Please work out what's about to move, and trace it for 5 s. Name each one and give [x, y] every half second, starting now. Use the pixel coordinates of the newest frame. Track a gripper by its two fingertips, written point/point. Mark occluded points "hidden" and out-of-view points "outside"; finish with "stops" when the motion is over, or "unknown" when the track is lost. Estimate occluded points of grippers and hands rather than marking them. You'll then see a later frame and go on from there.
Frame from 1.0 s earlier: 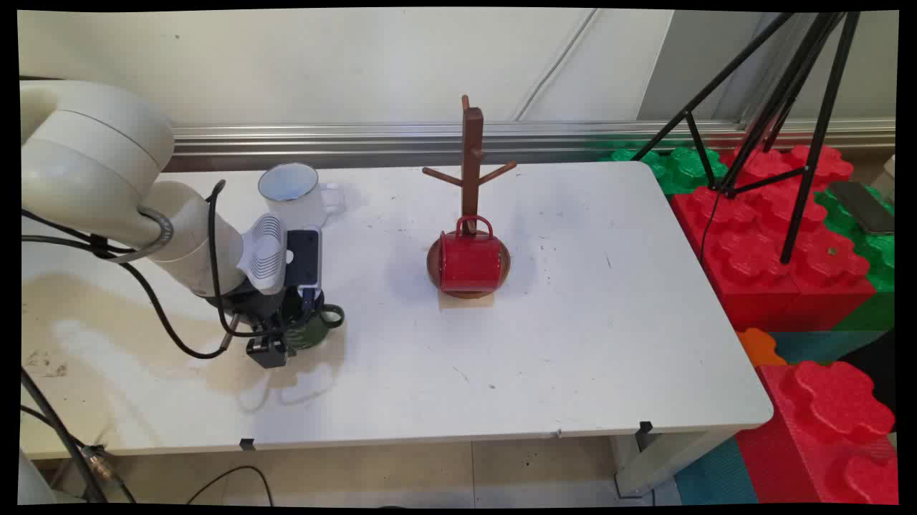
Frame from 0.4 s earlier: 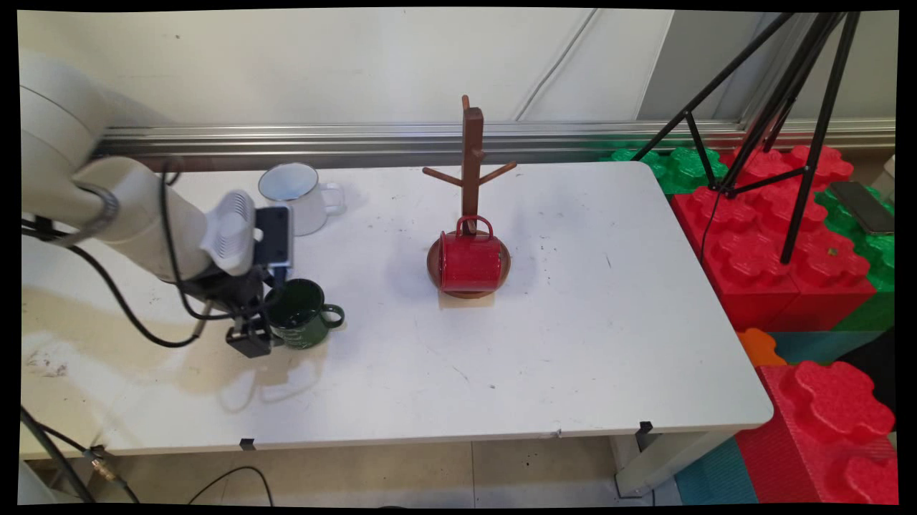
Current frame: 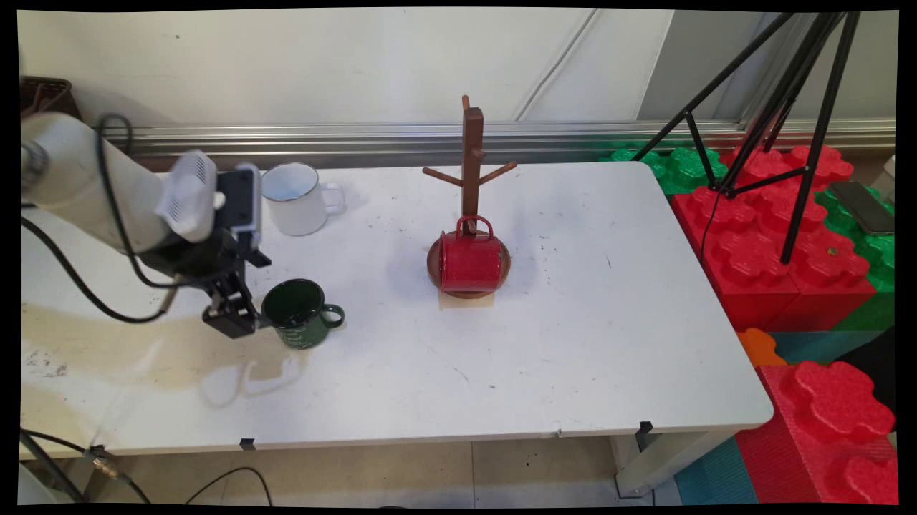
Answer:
robot gripper: [269, 322]/[269, 263] [287, 301]/[283, 240] [331, 290]/[321, 233] [369, 288]/[352, 237] [406, 290]/[385, 245] [437, 295]/[414, 253] [458, 296]/[433, 258] [471, 292]/[445, 259] [480, 287]/[457, 262] [473, 282]/[459, 270] [473, 286]/[460, 275]

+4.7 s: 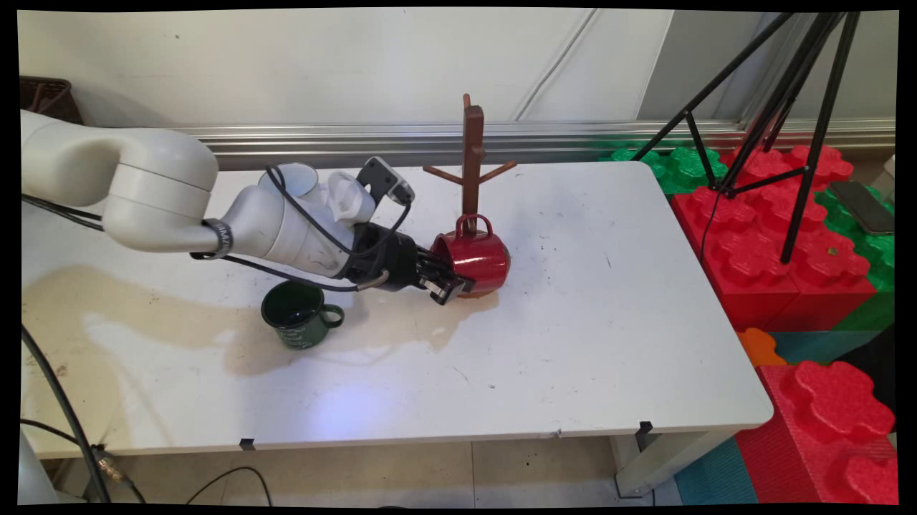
red mug: [470, 259] [474, 263] [468, 276] [451, 274] [421, 271] [389, 269] [388, 287] [389, 307] [388, 315] stops
robot gripper: [471, 283]/[458, 272] [474, 289]/[461, 277] [463, 306]/[453, 292] [440, 307]/[433, 291] [407, 303]/[403, 288] [373, 299]/[373, 285] [372, 315]/[373, 300] [372, 331]/[375, 317] [374, 339]/[376, 326] [378, 341]/[381, 328] [383, 343]/[386, 330]

